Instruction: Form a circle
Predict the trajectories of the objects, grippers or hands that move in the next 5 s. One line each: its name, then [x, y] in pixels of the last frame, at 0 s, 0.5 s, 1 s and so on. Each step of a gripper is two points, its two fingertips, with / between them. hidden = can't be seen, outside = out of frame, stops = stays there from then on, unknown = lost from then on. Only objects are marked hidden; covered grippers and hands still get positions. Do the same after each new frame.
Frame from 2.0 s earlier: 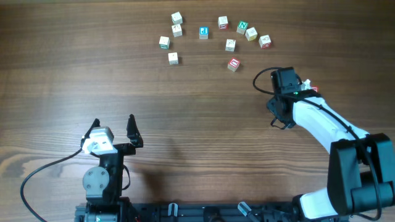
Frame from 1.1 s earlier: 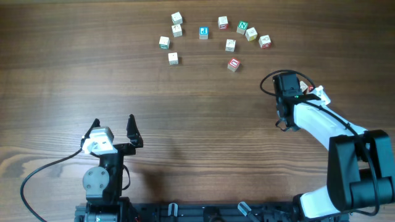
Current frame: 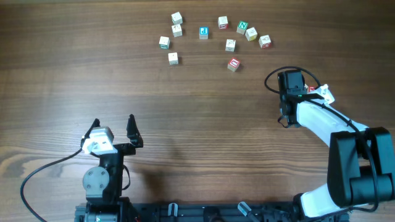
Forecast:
right gripper: [291, 99]/[291, 102] [292, 99]/[292, 102] [292, 99]/[292, 102] [292, 99]/[292, 102] [293, 99]/[293, 102] [289, 97]/[290, 101] [283, 95]/[285, 98] [277, 93]/[280, 95] [277, 90]/[280, 92] [283, 87]/[286, 90] [297, 88]/[300, 91]

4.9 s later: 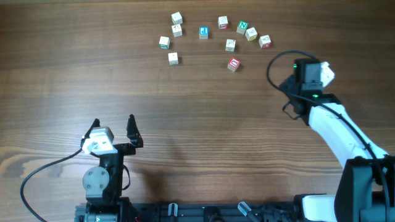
right gripper: [294, 88]/[297, 91] [309, 89]/[312, 92] [308, 89]/[310, 92] [310, 89]/[313, 92] [311, 89]/[313, 93] [310, 89]/[312, 93] [310, 89]/[312, 93] [309, 89]/[312, 93] [309, 89]/[311, 92] [308, 89]/[310, 92] [305, 88]/[307, 91]

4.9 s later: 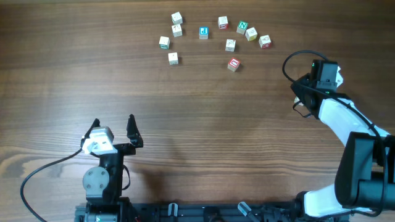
right gripper: [307, 89]/[309, 92] [297, 84]/[300, 86] [293, 81]/[296, 84] stops

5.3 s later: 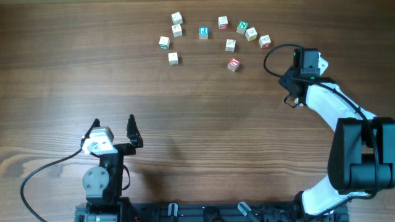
right gripper: [293, 80]/[296, 83] [296, 79]/[299, 82] [300, 80]/[303, 82] [310, 88]/[313, 90] [320, 96]/[323, 99] [324, 104]/[327, 107] [323, 113]/[326, 117] [317, 115]/[319, 118] [307, 117]/[310, 120] [306, 117]/[308, 120] [305, 114]/[307, 117]

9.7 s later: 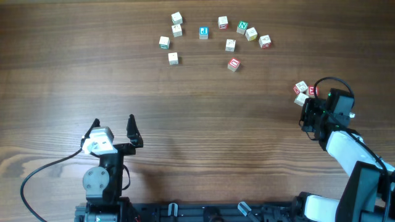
right gripper: [311, 110]/[310, 114] [311, 110]/[310, 114] [315, 110]/[315, 114] [323, 108]/[328, 105] [330, 96]/[335, 93] [337, 83]/[342, 82] [319, 99]/[327, 100] [300, 109]/[319, 109] [291, 103]/[327, 98] [284, 116]/[321, 108] [276, 129]/[315, 118]

